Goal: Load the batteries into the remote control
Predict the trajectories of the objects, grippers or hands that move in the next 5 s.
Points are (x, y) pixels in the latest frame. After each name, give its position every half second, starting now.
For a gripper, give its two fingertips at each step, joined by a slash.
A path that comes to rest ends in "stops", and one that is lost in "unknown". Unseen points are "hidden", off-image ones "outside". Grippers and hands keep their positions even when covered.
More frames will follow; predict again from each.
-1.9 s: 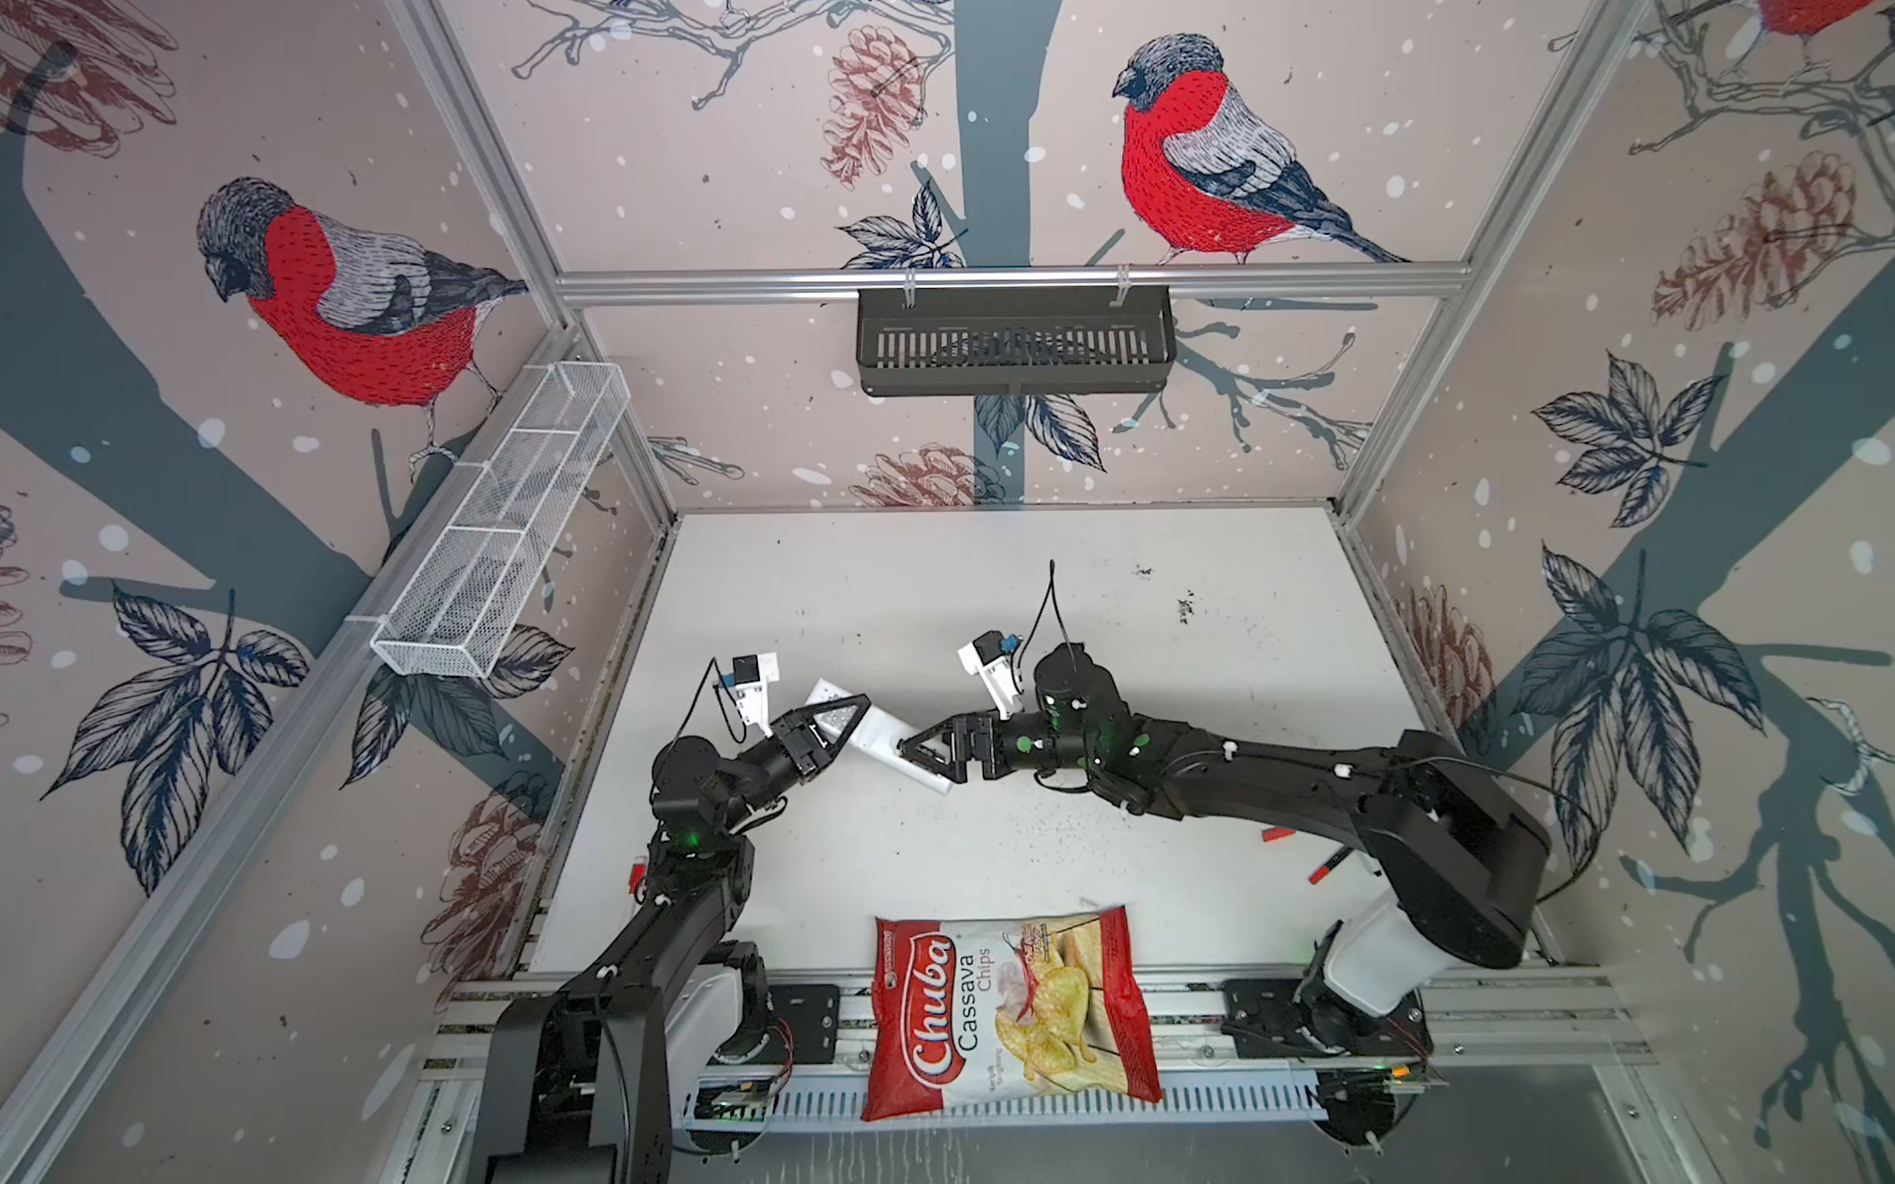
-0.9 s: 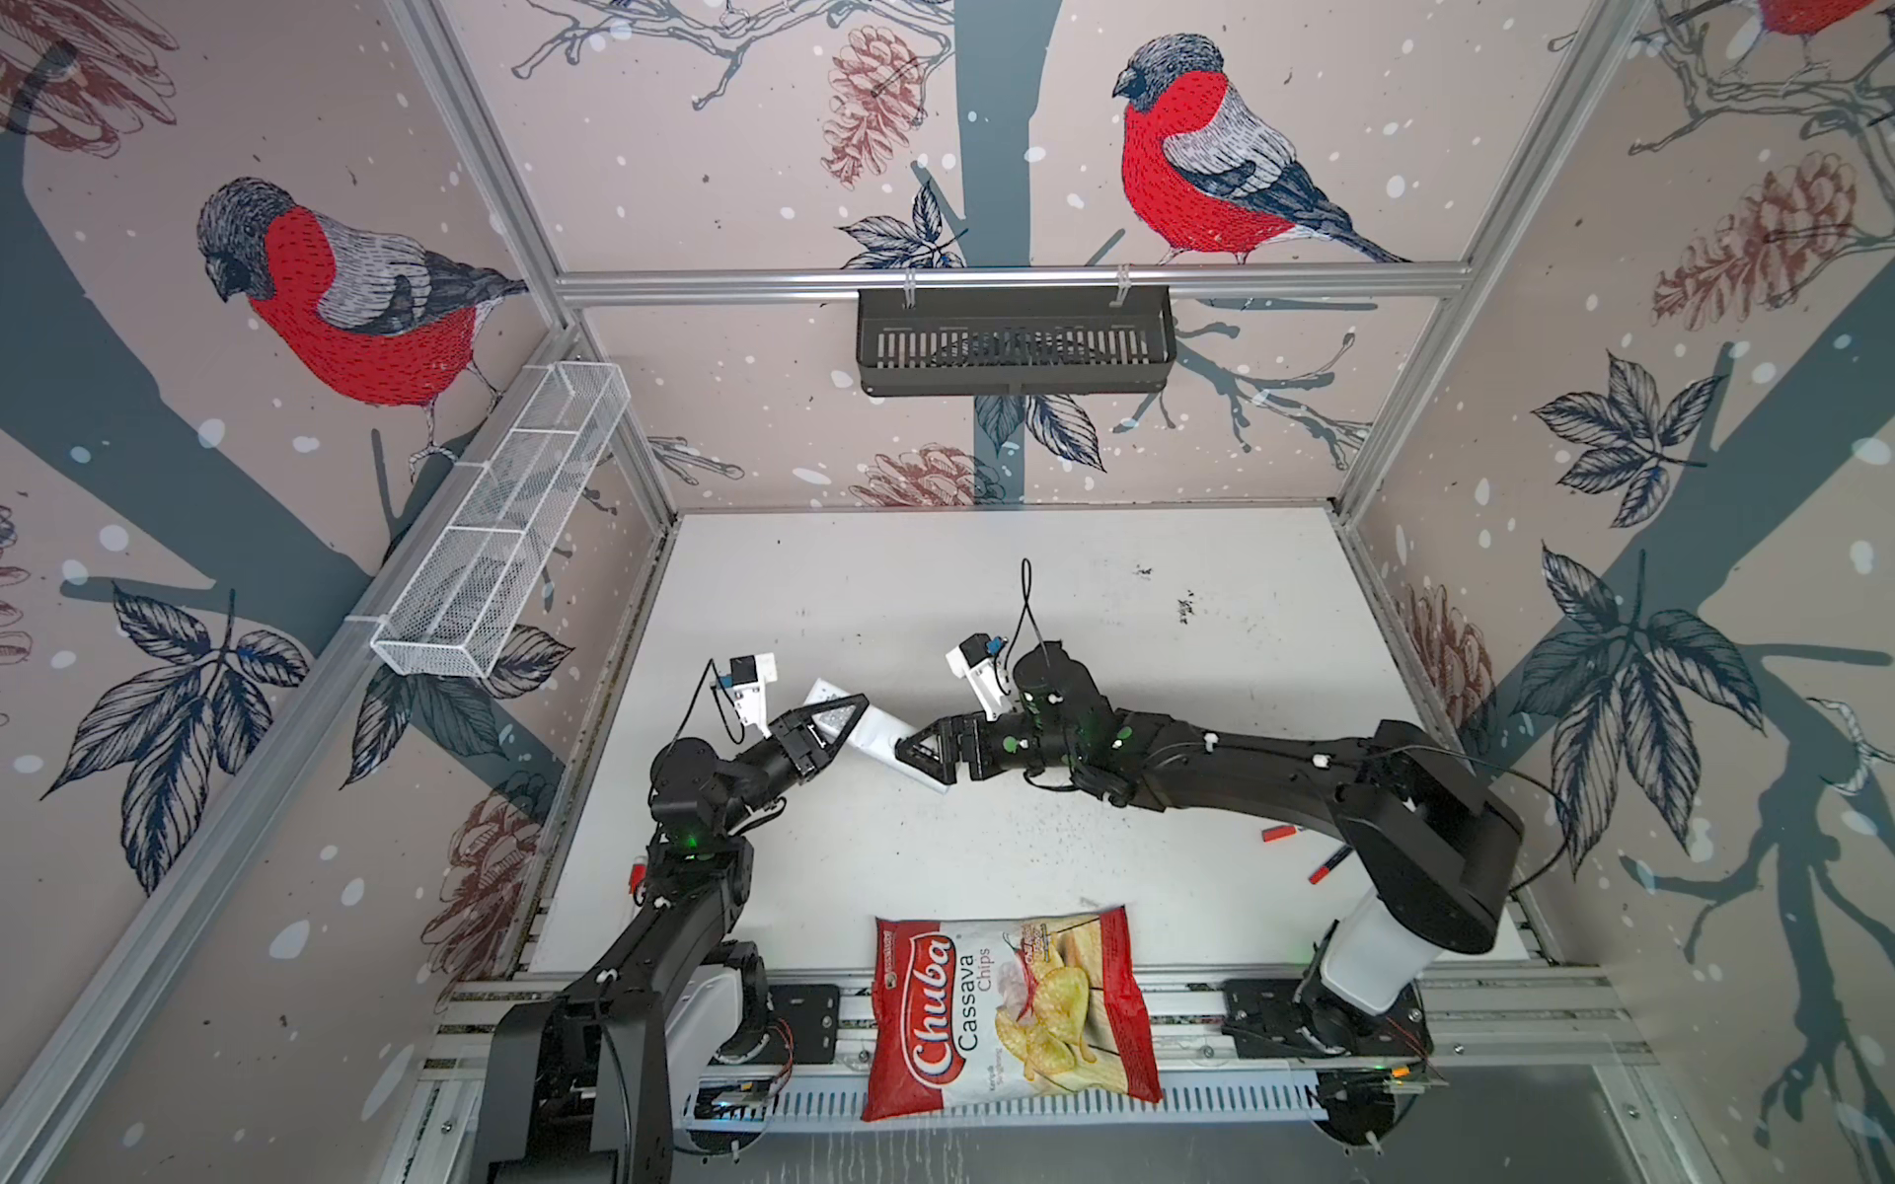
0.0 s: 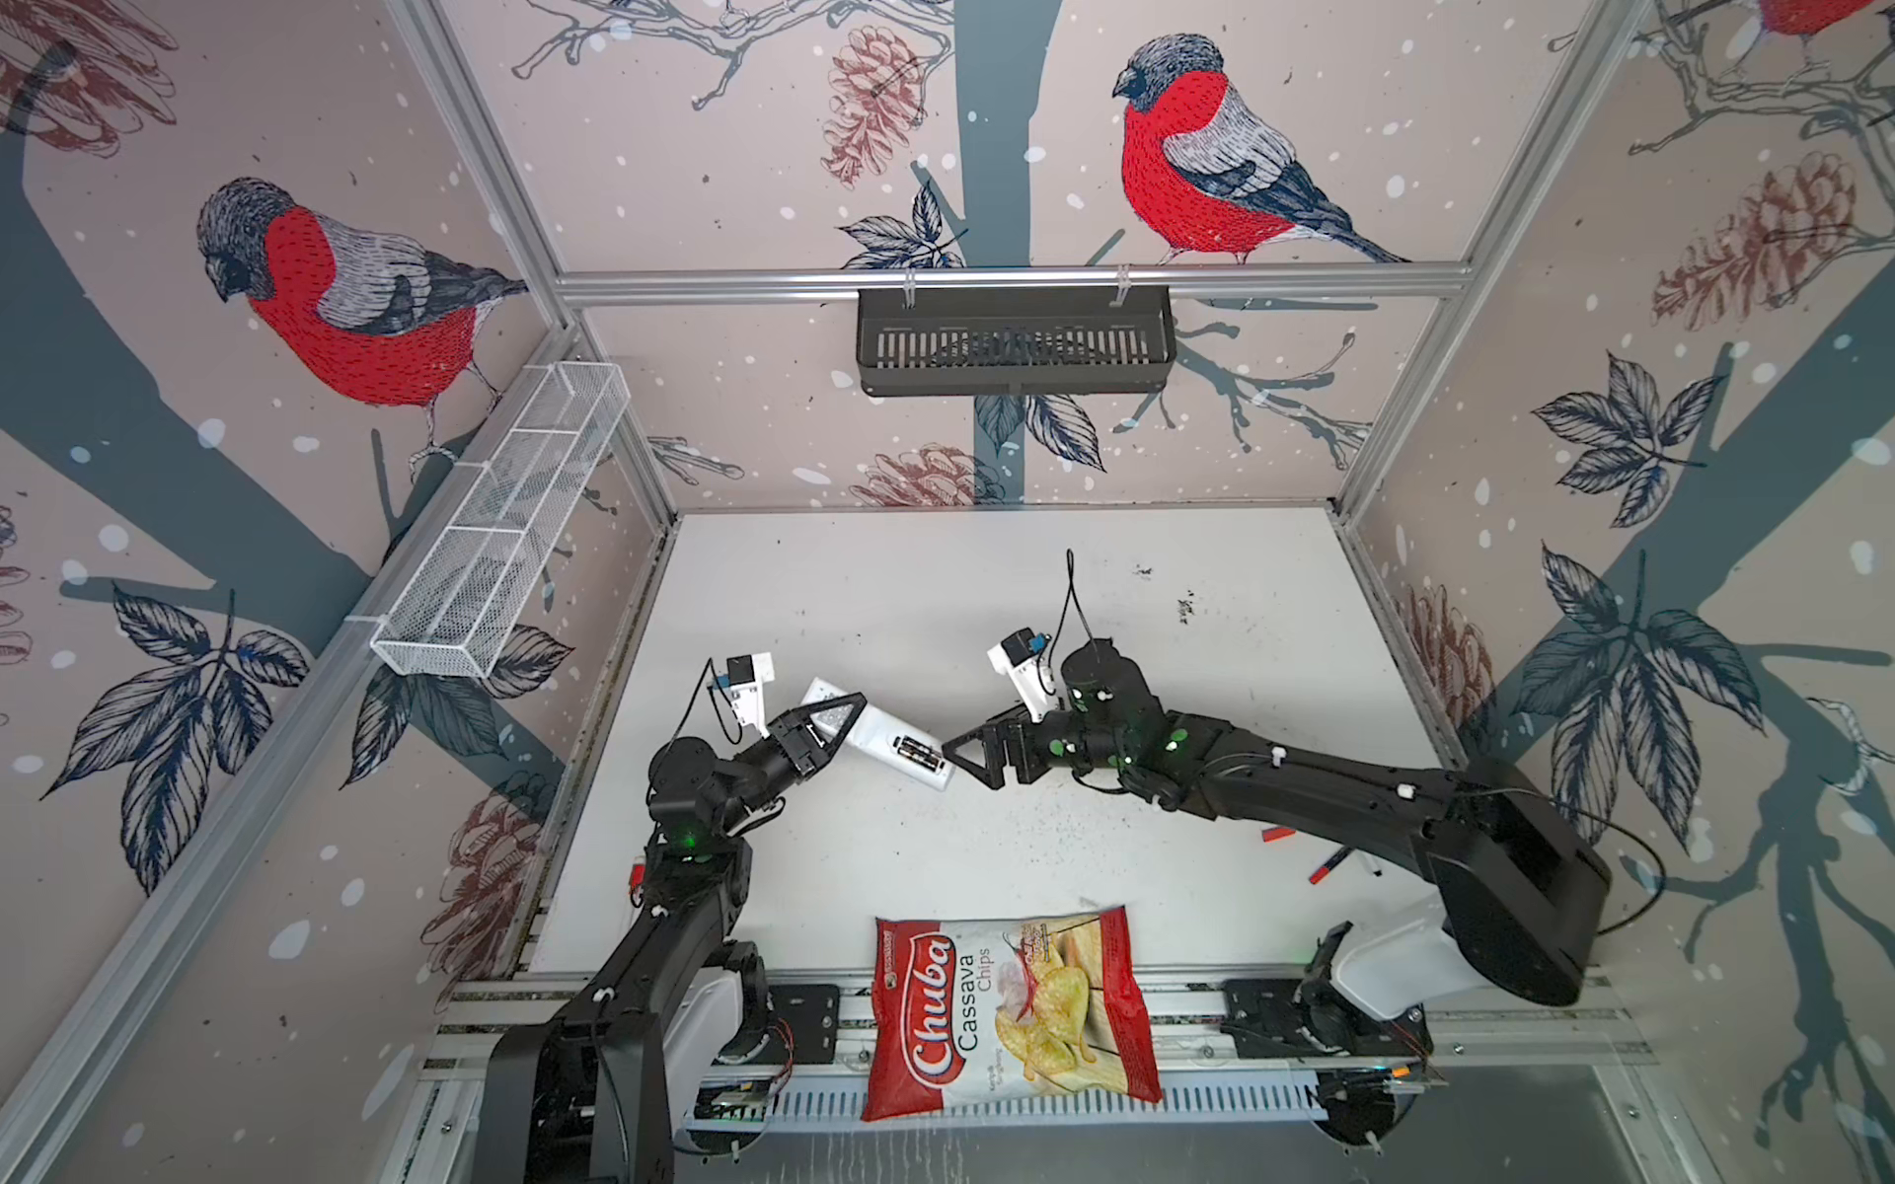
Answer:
white remote control: (879, 734) (888, 740) (909, 755) (930, 752) (953, 763) (946, 759) (881, 735) (838, 719) (843, 723) (848, 727) (877, 740)
small dark battery: (921, 755) (918, 761) (930, 781) (942, 781) hidden hidden (944, 773) (859, 743) (865, 748) (871, 753) (903, 766)
left gripper: (864, 696)/(856, 707) (879, 702)/(871, 716) (912, 716)/(897, 728) (936, 719)/(918, 731) (961, 733)/(941, 743) (952, 732)/(931, 742) (887, 711)/(867, 723) (841, 687)/(823, 702) (846, 688)/(828, 703) (851, 689)/(833, 704) (880, 703)/(862, 716)
right gripper: (942, 746)/(947, 755) (977, 755)/(983, 764) (962, 796)/(968, 805) (953, 802)/(962, 811) (961, 810)/(970, 819) (962, 799)/(971, 809) (945, 777)/(957, 792) (930, 773)/(951, 805) (935, 780)/(958, 814) (940, 788)/(966, 823) (962, 765)/(975, 780)

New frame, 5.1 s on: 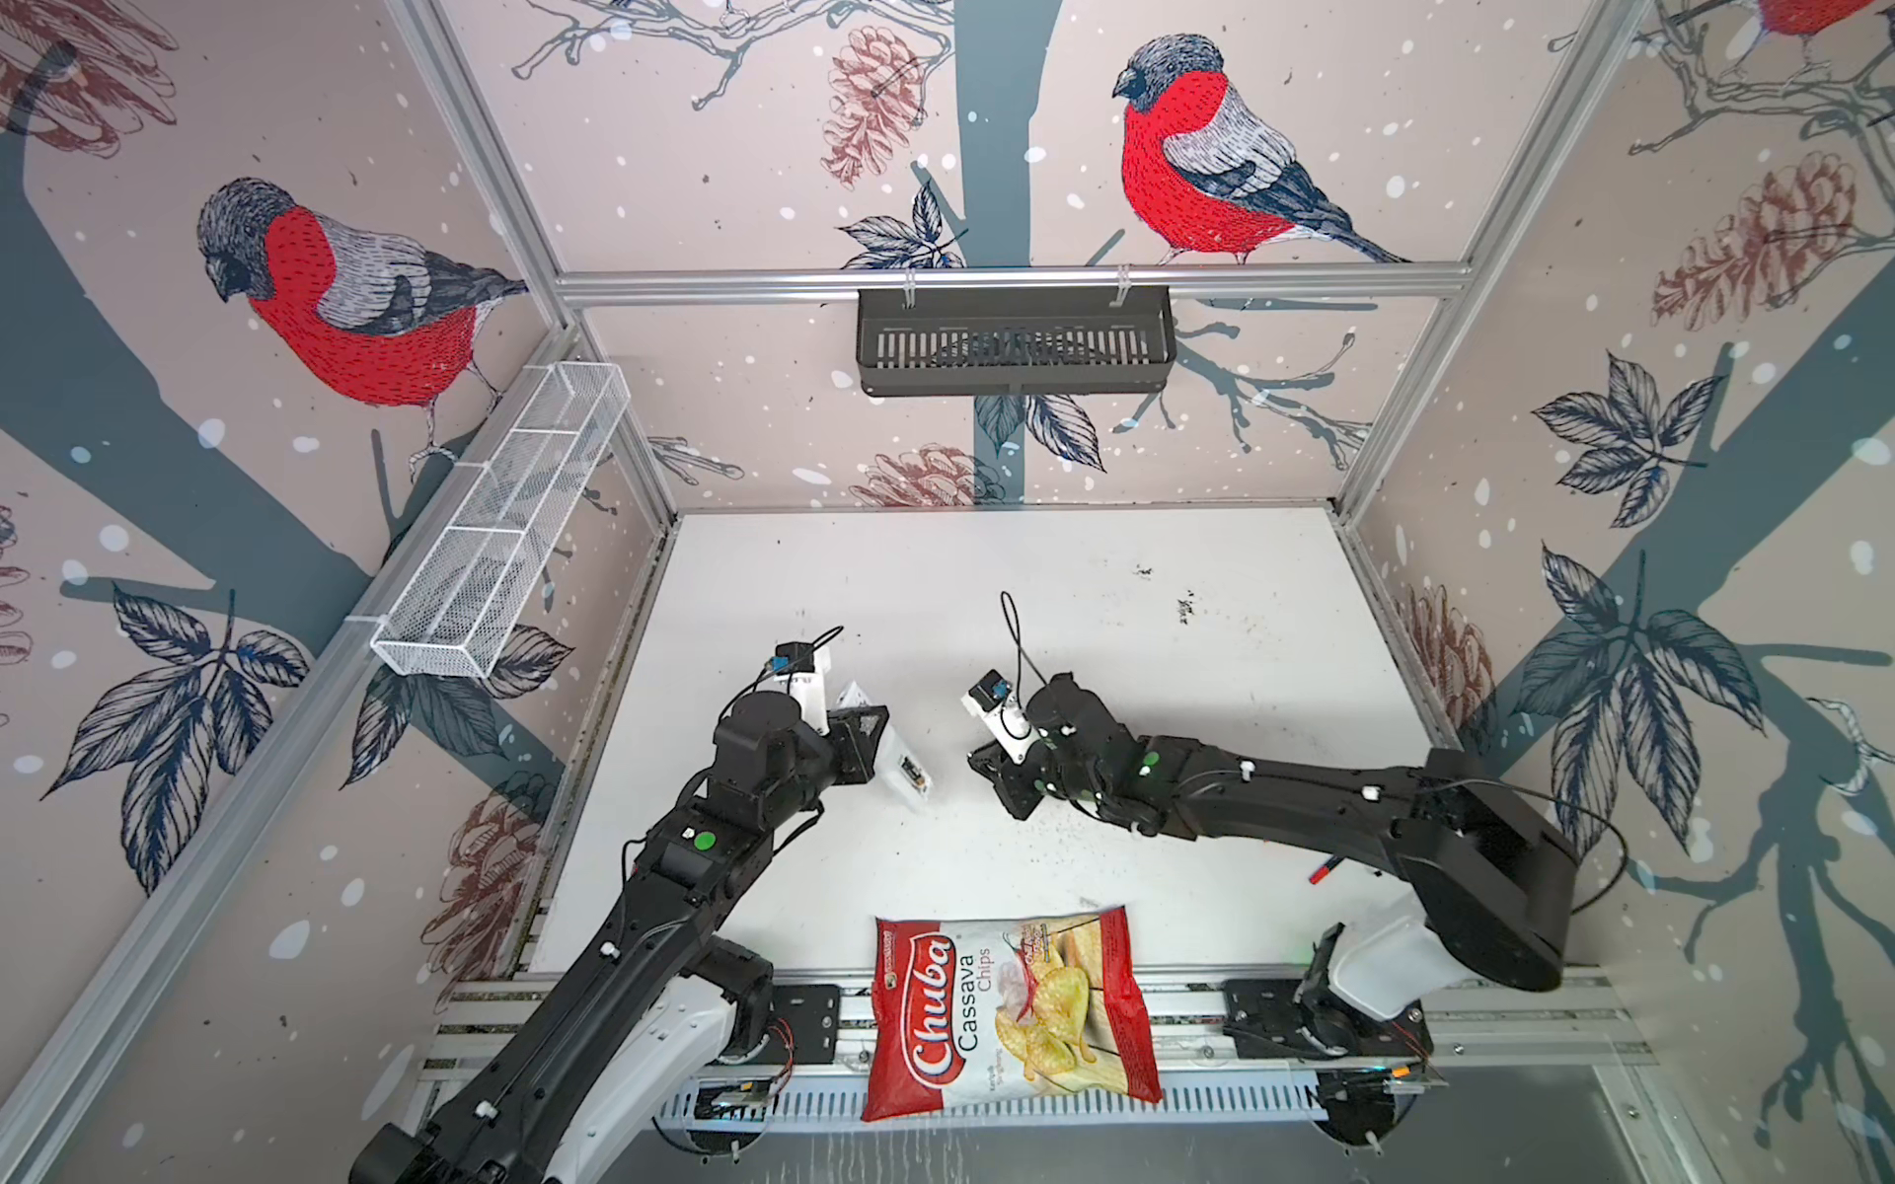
right gripper: (968, 758)/(977, 767) (927, 731)/(933, 743) (915, 746)/(918, 758) (915, 751)/(918, 763) (913, 753)/(916, 765) (910, 754)/(913, 766) (915, 747)/(915, 765) (928, 717)/(915, 760) (956, 703)/(933, 749) (973, 730)/(964, 754) (973, 758)/(977, 769)

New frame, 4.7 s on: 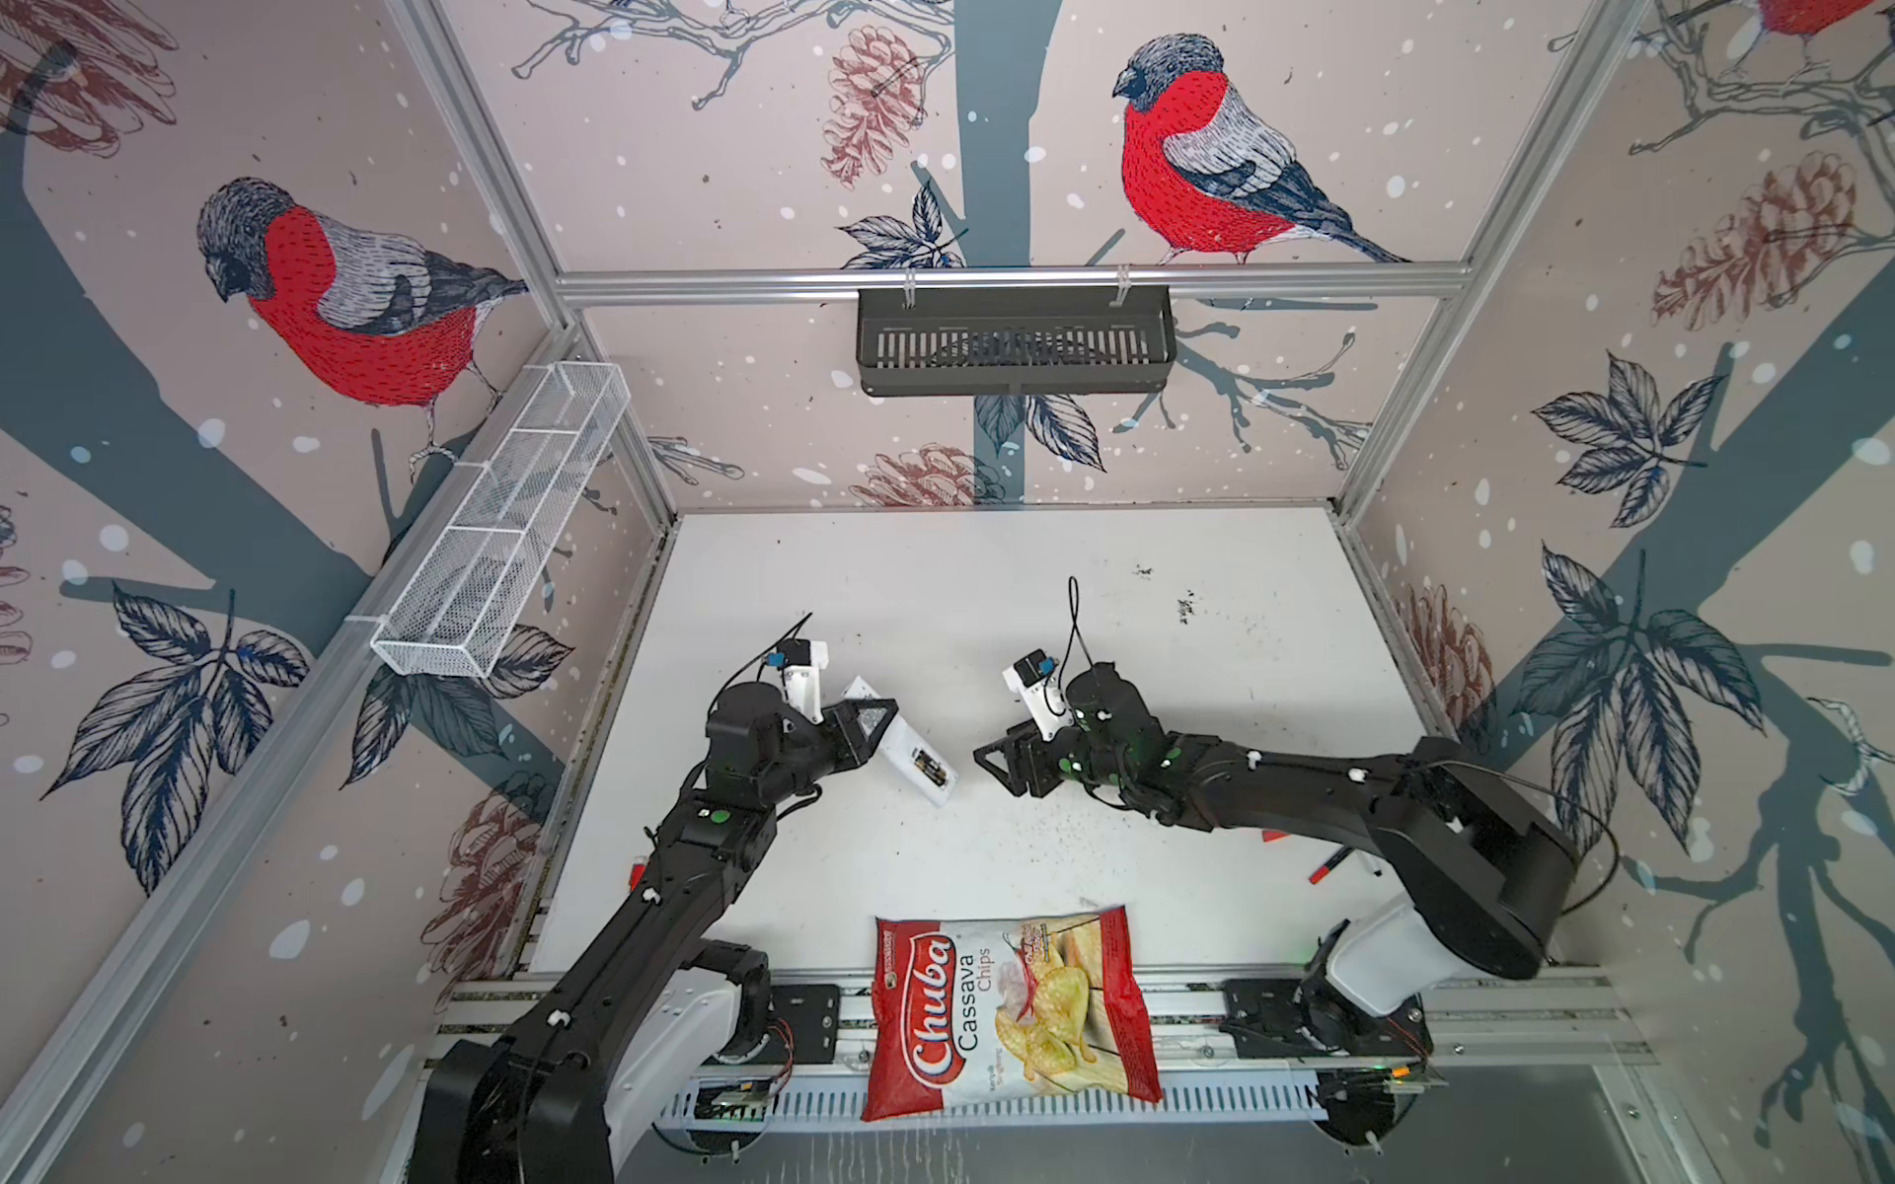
white remote control: (903, 740) (905, 745) (908, 749) (898, 745) (871, 727) stops
small dark battery: (930, 767) (927, 771) (925, 776) (914, 773) (888, 759) stops
left gripper: (897, 702)/(882, 713) (908, 706)/(891, 718) (918, 711)/(899, 723) (911, 707)/(890, 719) (879, 691)/(859, 705) stops
right gripper: (974, 749)/(977, 761) (972, 764)/(977, 775) (969, 779)/(977, 789) (960, 789)/(969, 798) (939, 792)/(951, 803) (959, 797)/(969, 809) (1000, 806)/(1011, 819) (1022, 814)/(1036, 832) (1019, 814)/(1036, 841) (1007, 807)/(1030, 839) (998, 802)/(1024, 834)

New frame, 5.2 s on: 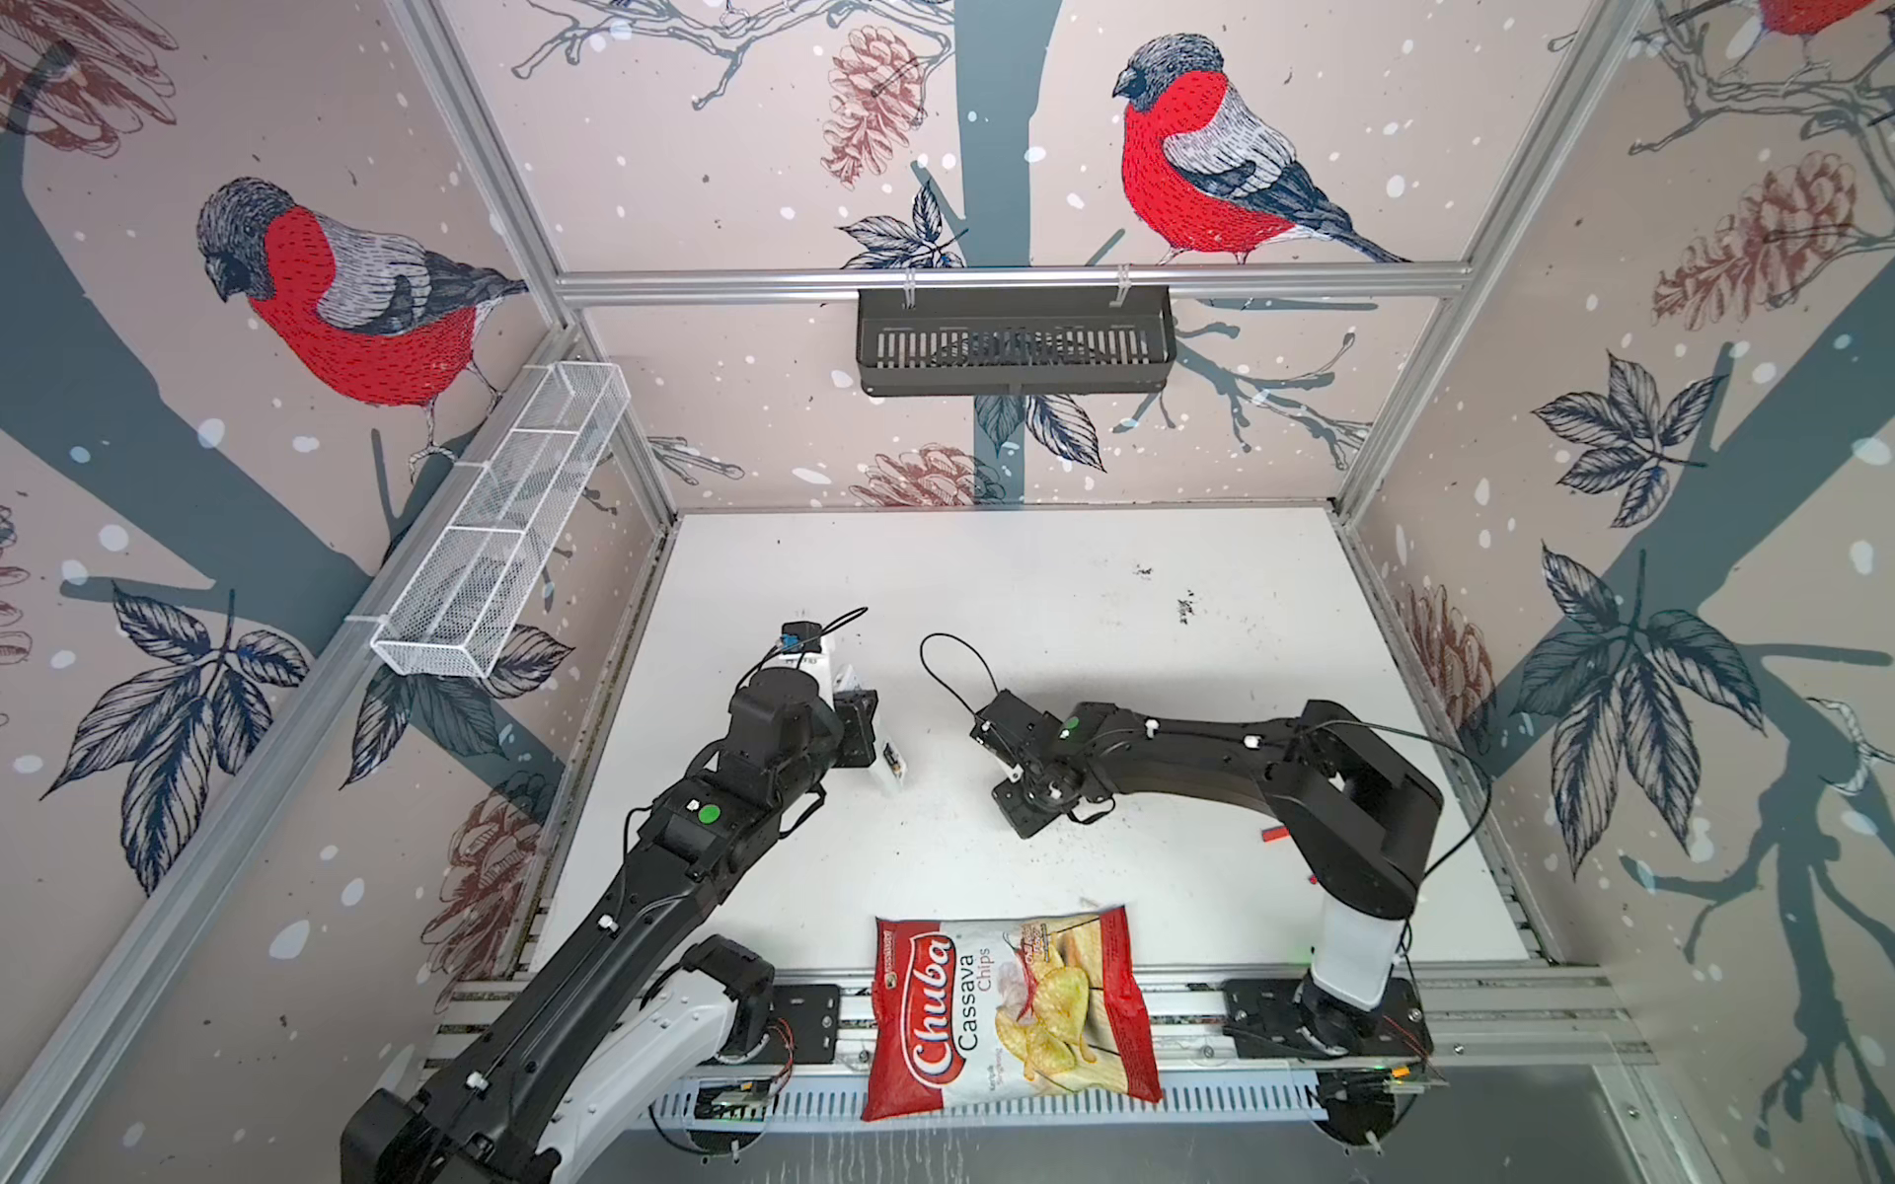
white remote control: (871, 731) (906, 749) (911, 742) (909, 740) (906, 740) (900, 734) (898, 730) stops
small dark battery: (891, 758) (933, 778) (944, 771) (944, 770) (944, 770) (939, 761) (937, 757) stops
left gripper: (876, 693)/(859, 704) (912, 707)/(894, 719) (910, 700)/(896, 712) (906, 696)/(894, 707) (903, 696)/(891, 707) (894, 690)/(882, 702) stops
right gripper: (995, 799)/(1022, 832) (992, 761)/(998, 773) (957, 754)/(960, 768) (939, 758)/(942, 770) (927, 755)/(930, 767) (924, 749)/(927, 761) (920, 747)/(923, 759) stops

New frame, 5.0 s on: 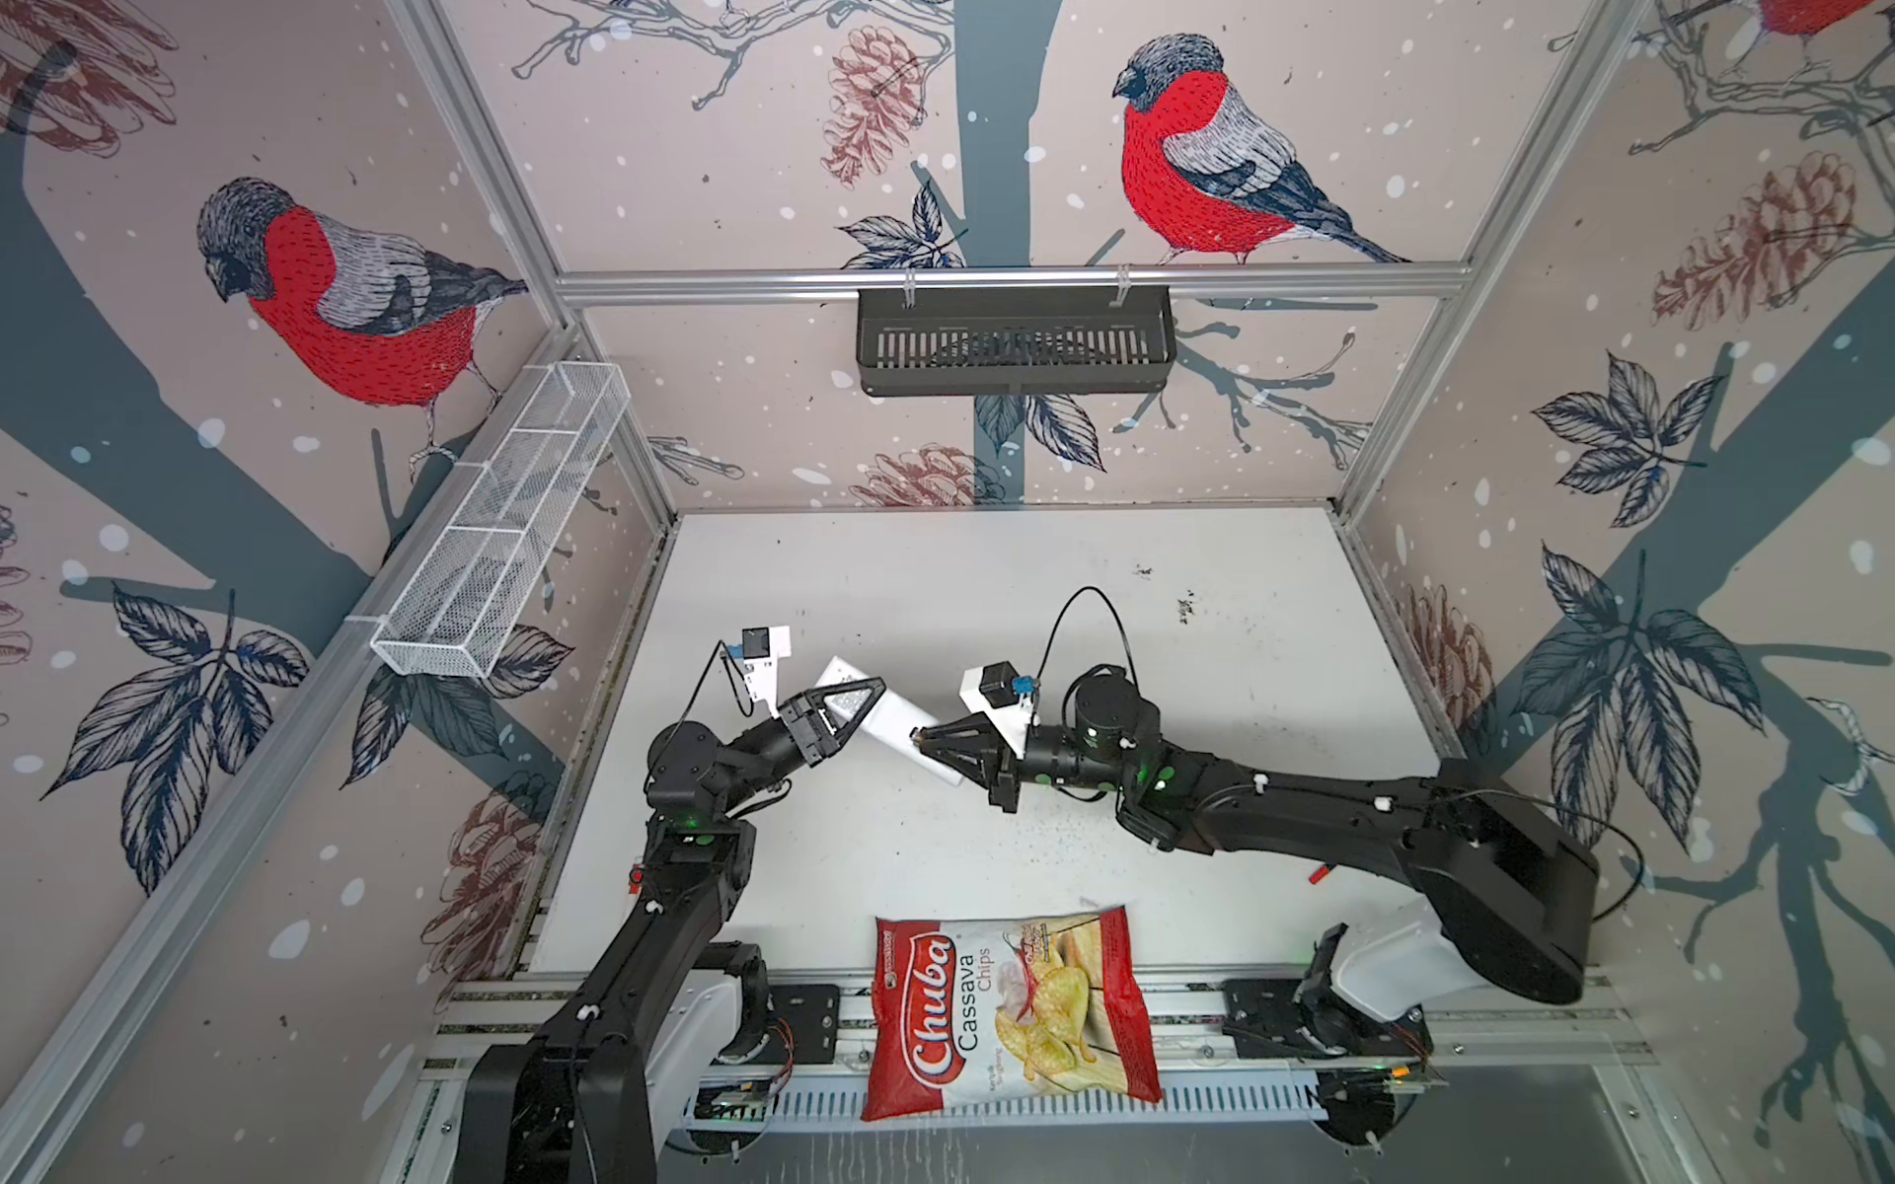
white remote control: (891, 719) (891, 719) (891, 719) (897, 726) (900, 733) (921, 735) (956, 737) (929, 743) (913, 752) (926, 762) (939, 772)
small dark battery: (933, 746) (933, 746) (933, 746) (935, 757) (936, 764) (949, 769) (971, 778) (946, 778) (932, 778) (948, 786) (965, 793)
small dark battery: (927, 740) (927, 740) (927, 740) (934, 751) (939, 758) (952, 764) (974, 776) (947, 776) (935, 775) (951, 783) (968, 790)
left gripper: (885, 681)/(873, 693) (885, 681)/(873, 693) (885, 681)/(873, 693) (889, 686)/(877, 698) (891, 690)/(879, 702) (921, 695)/(905, 706) (971, 704)/(947, 713) (950, 707)/(924, 715) (930, 711)/(907, 724) (933, 722)/(912, 738) (935, 733)/(916, 752)
right gripper: (915, 734)/(918, 746) (921, 736)/(924, 748) (920, 735)/(923, 749) (953, 713)/(944, 740) (988, 711)/(970, 754) (1003, 735)/(994, 769) (1016, 761)/(1022, 773) (1009, 771)/(1015, 783) (1008, 769)/(1014, 781) (1020, 765)/(1027, 779) (1032, 762)/(1040, 776)

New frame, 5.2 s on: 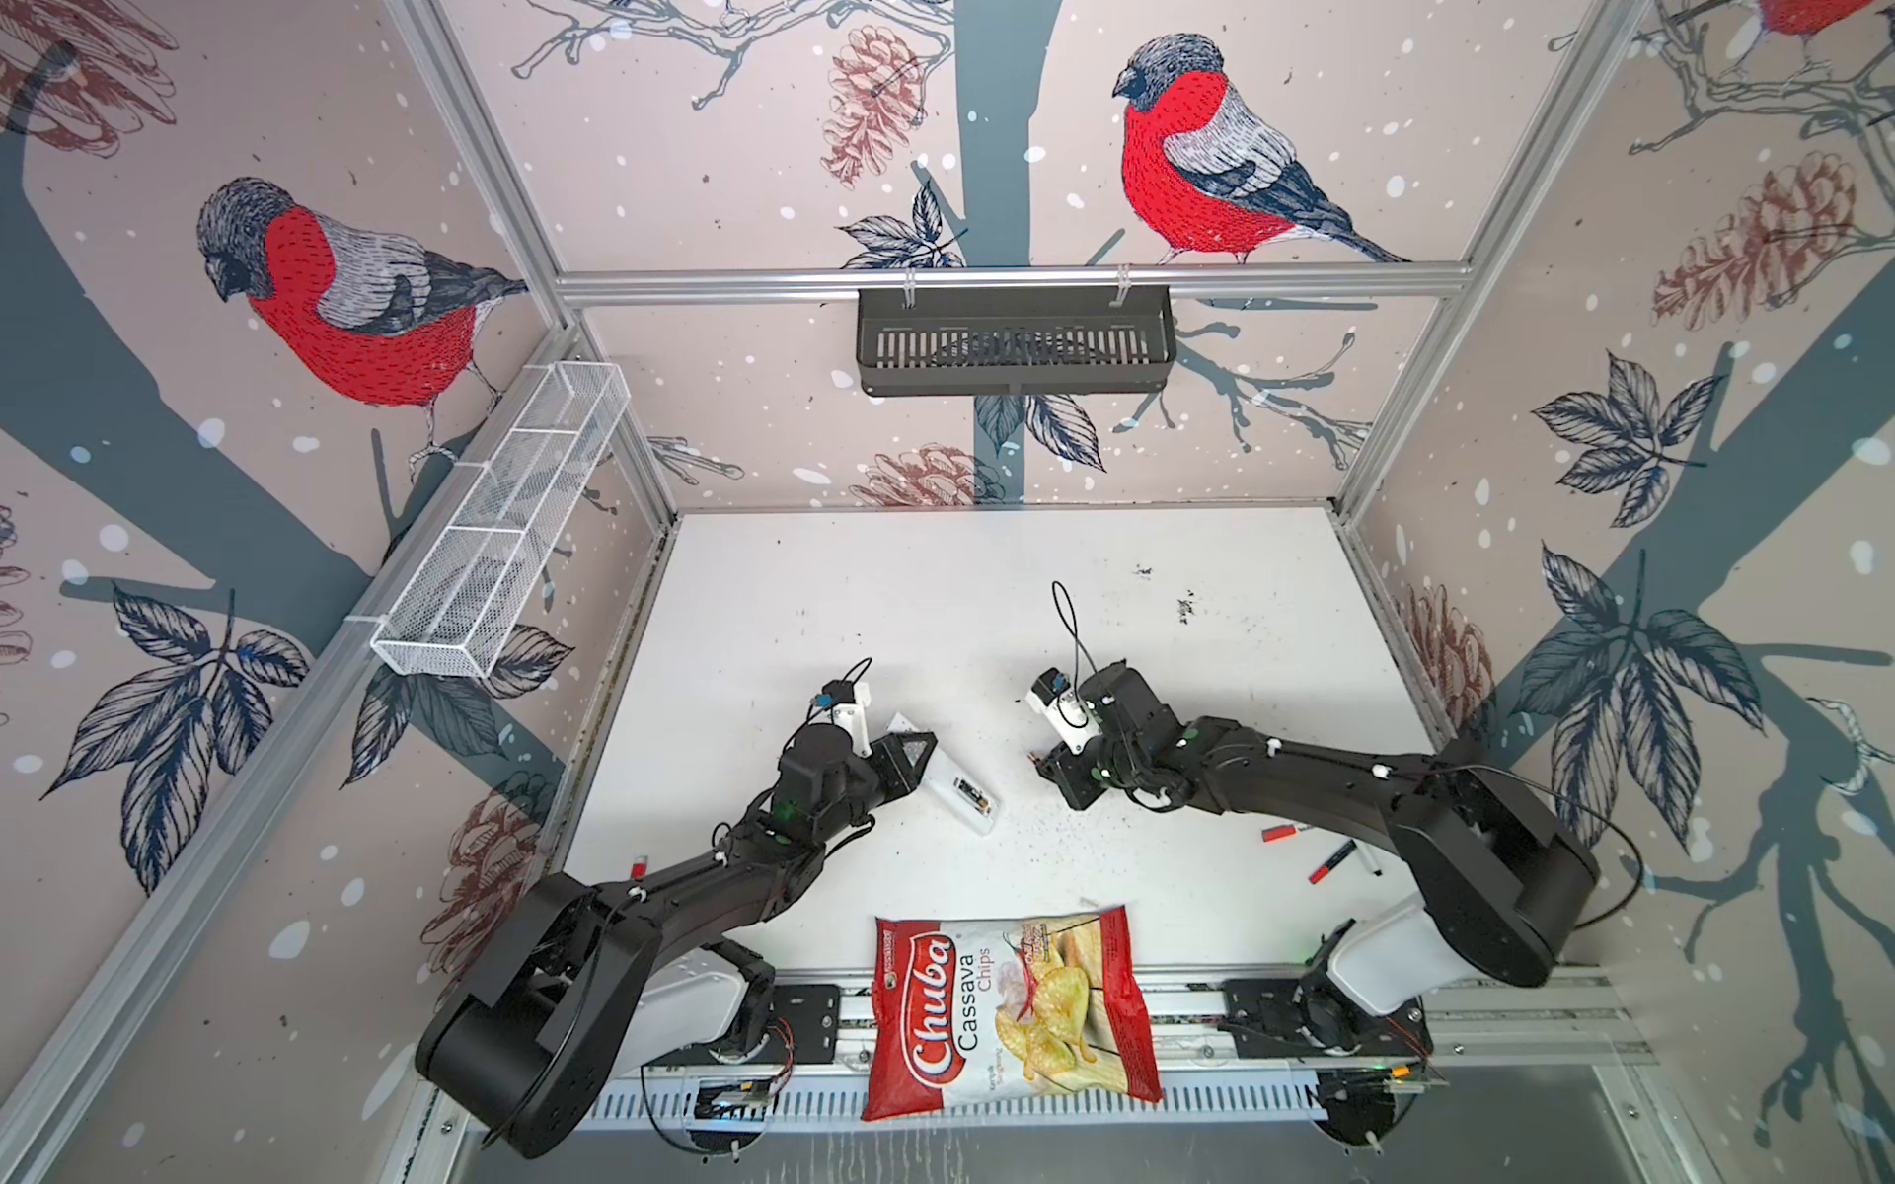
left gripper: (936, 737)/(918, 758) (921, 734)/(909, 781) (900, 719)/(894, 767) (904, 716)/(898, 764) (907, 716)/(900, 764) (914, 714)/(904, 763) (942, 716)/(921, 758) (944, 721)/(921, 763) (920, 710)/(905, 749) (918, 717)/(902, 753) (918, 725)/(900, 764)
right gripper: (1036, 761)/(1045, 776) (998, 746)/(1007, 761) (962, 776)/(974, 784) (949, 784)/(961, 793) (944, 784)/(956, 793) (947, 783)/(959, 792) (974, 776)/(986, 787) (972, 790)/(986, 802) (959, 803)/(984, 821) (950, 798)/(975, 817) (942, 778)/(962, 802)

